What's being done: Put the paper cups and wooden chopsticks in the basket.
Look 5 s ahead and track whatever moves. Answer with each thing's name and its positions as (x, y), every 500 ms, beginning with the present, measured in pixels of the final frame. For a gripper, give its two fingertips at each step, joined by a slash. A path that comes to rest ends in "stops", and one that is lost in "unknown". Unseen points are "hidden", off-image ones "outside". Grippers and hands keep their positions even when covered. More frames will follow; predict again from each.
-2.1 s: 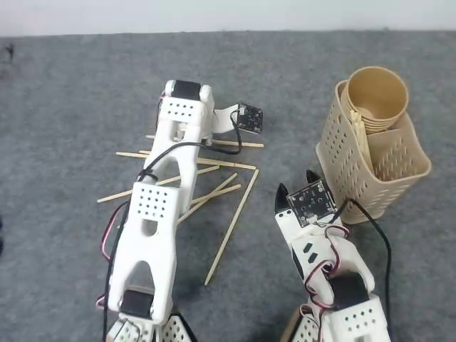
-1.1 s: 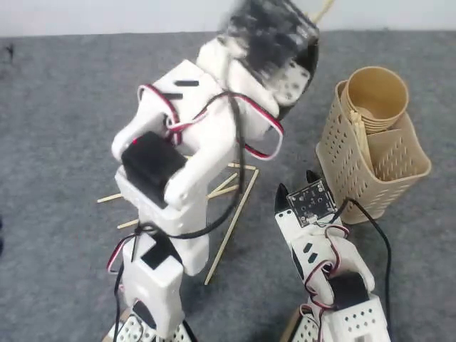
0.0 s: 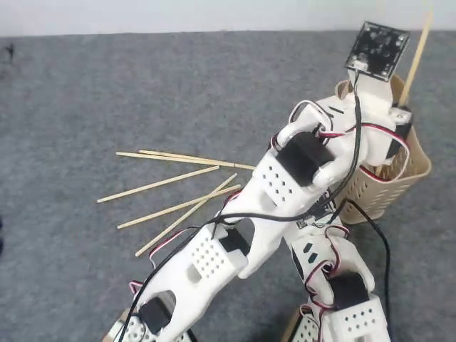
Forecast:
wooden chopstick: (407, 87) (406, 136) (405, 175) stops
wooden chopstick: (175, 159) (175, 159) (175, 159) (175, 159) (175, 159) (175, 159) (177, 146) (181, 125) (184, 104) (294, 34) (370, 68)
wooden chopstick: (197, 160) (197, 160) (197, 160) (197, 160) (197, 160) (197, 160) (198, 154) (199, 146) (199, 137) hidden (199, 137)
left gripper: (399, 105)/(407, 108) (314, 70)/(330, 73) (231, 52)/(253, 59) (169, 110)/(182, 131) (155, 162)/(163, 184) (165, 152)/(171, 173) (176, 137)/(180, 154) (185, 117)/(189, 128) (195, 98)/(197, 103) (321, 13)/(328, 18) (370, 30)/(386, 28)

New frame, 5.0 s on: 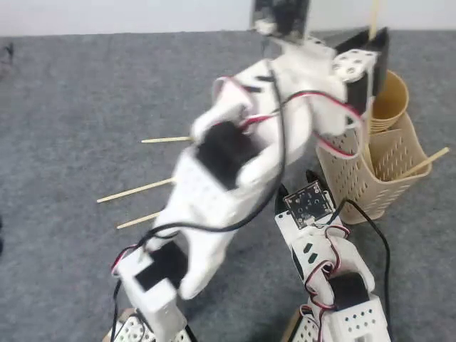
wooden chopstick: (370, 68) (410, 82) (406, 128) (403, 174) stops
wooden chopstick: (199, 137) (199, 137) (199, 137) (199, 137) (199, 137) (199, 137) (199, 137) (199, 138) (211, 126) (240, 73) (315, 58)
left gripper: (370, 30)/(386, 28) (408, 76)/(420, 78) (309, 68)/(325, 76) (210, 61)/(229, 75) (164, 109)/(173, 127) (168, 133)/(176, 153) (176, 133)/(182, 150) (183, 134)/(187, 148) (194, 126)/(196, 133) (244, 56)/(251, 62) (325, 43)/(333, 47)

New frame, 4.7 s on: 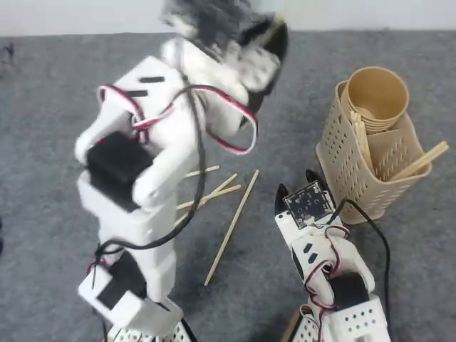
wooden chopstick: (255, 47) (355, 65) (403, 86) (410, 119) (402, 177) stops
wooden chopstick: (158, 184) (158, 184) (158, 184) (158, 184) (158, 184) (158, 184) (158, 184) (158, 182) (157, 177) (194, 108) hidden
left gripper: (274, 18)/(284, 22) (358, 59)/(365, 63) (399, 89)/(413, 95) (404, 104)/(429, 113) (358, 94)/(381, 107) (233, 121)/(248, 137) (144, 149)/(153, 167) (144, 166)/(151, 182) (152, 174)/(157, 182) (192, 109)/(196, 114) (301, 46)/(308, 50)

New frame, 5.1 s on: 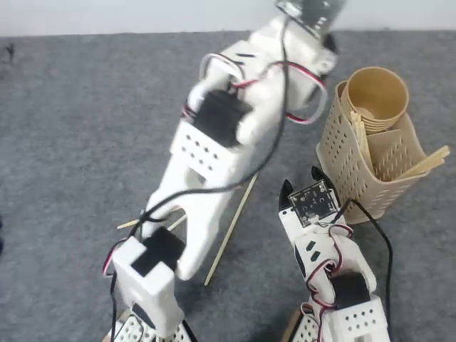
wooden chopstick: (179, 207) (179, 207) (179, 207) (179, 207) (179, 207) (179, 207) (179, 207) (179, 207) (179, 207) (185, 202) (190, 197)
left gripper: (326, 34)/(333, 38) (429, 101)/(436, 105) (438, 114)/(455, 140) (324, 53)/(341, 77) (152, 114)/(167, 134) (173, 164)/(185, 183) (184, 188)/(195, 206) (189, 193)/(200, 211) (197, 193)/(205, 209) (203, 194)/(207, 202) (218, 151)/(222, 157)

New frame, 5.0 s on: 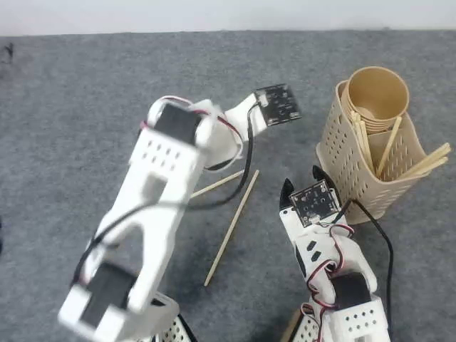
wooden chopstick: hidden (274, 61) (321, 106) (368, 150) (394, 178) (390, 178) stops
wooden chopstick: (190, 197) (190, 197) (190, 197) (190, 197) (190, 197) (190, 197) (190, 197) (191, 199) (191, 198) (191, 198) (195, 182)
left gripper: (218, 151)/(222, 157) (291, 27)/(301, 33) (338, 61)/(352, 71) (385, 94)/(404, 110) (338, 120)/(357, 139) (188, 138)/(202, 159) (186, 166)/(198, 184) (189, 178)/(198, 195) (191, 180)/(199, 197) (194, 185)/(200, 198) (202, 174)/(206, 183)

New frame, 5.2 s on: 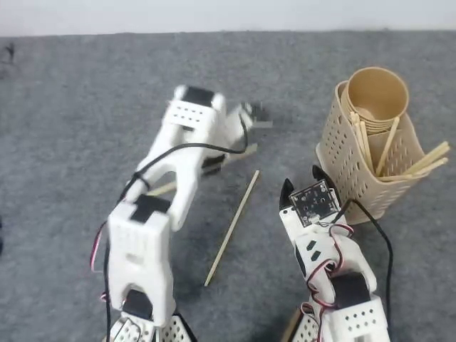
wooden chopstick: (405, 175) (405, 175) (405, 175) (405, 175) (405, 175) (409, 173) (416, 170) (411, 172) stops
wooden chopstick: (404, 175) (404, 175) (404, 175) (404, 175) (404, 175) (408, 173) (415, 170) (410, 171) stops
wooden chopstick: (402, 177) (402, 177) (402, 177) (402, 177) (402, 177) (407, 176) (415, 174) (411, 177) stops
wooden chopstick: (382, 160) (382, 160) (382, 160) hidden (382, 160) (389, 157) (400, 153) (389, 160) (385, 162) stops
wooden chopstick: (390, 178) (390, 178) (390, 178) (390, 178) (390, 178) (397, 177) (407, 176) (400, 179) stops
wooden chopstick: (198, 172) (295, 94) (380, 64) (403, 97) (393, 157) (394, 173) (409, 161) (403, 162) stops
wooden chopstick: (232, 227) (232, 227) (232, 227) hidden (232, 227) (232, 227) (232, 227) (232, 227) (232, 228) (243, 130) (366, 88)
beige perforated basket: (372, 155) (372, 155) (372, 155) (372, 155) (372, 155) (375, 153) (381, 150) (374, 155) stops
stack of brown paper cups: (375, 102) (375, 102) hidden (375, 102) (375, 102) (381, 101) (392, 99) (380, 103) (377, 105) stops
bundle of wooden chopsticks: (364, 148) (364, 148) hidden hidden (364, 148) (372, 147) (385, 145) (375, 151) stops
left gripper: (207, 165)/(210, 172) (293, 92)/(298, 99) (376, 59)/(387, 63) (403, 82)/(438, 97) (354, 91)/(401, 111) (287, 122)/(328, 136) (234, 184)/(267, 193) (224, 205)/(254, 214) (232, 204)/(243, 210) (240, 114)/(247, 115) (355, 57)/(364, 58)
right gripper: (287, 178)/(314, 165) (287, 178)/(313, 165) (287, 178)/(313, 165) (287, 178)/(313, 165) (287, 178)/(313, 165) (303, 174)/(330, 165) (330, 166)/(357, 166) (319, 165)/(348, 162) (316, 165)/(345, 161) (316, 165)/(345, 161) (309, 168)/(339, 162)

